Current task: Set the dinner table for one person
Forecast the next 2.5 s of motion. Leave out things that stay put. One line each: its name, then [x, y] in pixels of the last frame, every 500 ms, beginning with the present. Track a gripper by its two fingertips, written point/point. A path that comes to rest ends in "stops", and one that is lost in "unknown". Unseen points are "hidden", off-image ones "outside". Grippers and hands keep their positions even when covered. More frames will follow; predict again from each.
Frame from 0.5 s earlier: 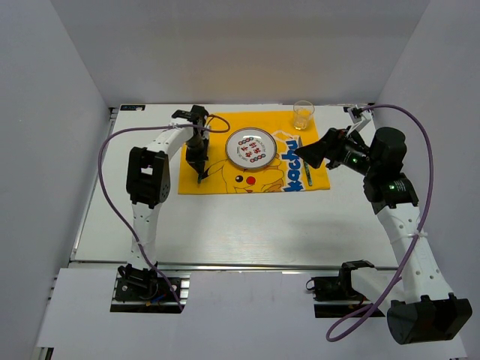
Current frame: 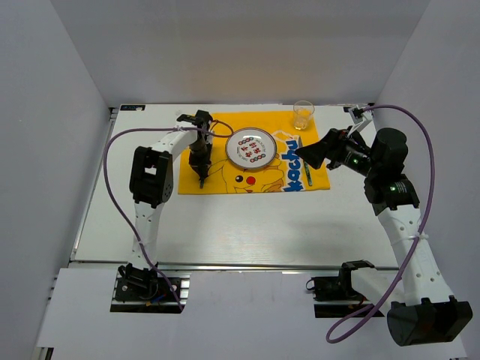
robot's left gripper: [204, 177]/[205, 177] [200, 177]/[202, 177] [196, 177]/[202, 178] [182, 164]/[204, 163] [114, 169]/[142, 154] [85, 201]/[113, 181]
robot's right gripper: [296, 149]/[311, 146] [297, 150]/[312, 146] [297, 150]/[311, 147] [302, 146]/[319, 144] [348, 171]/[377, 174] [366, 192]/[398, 195]

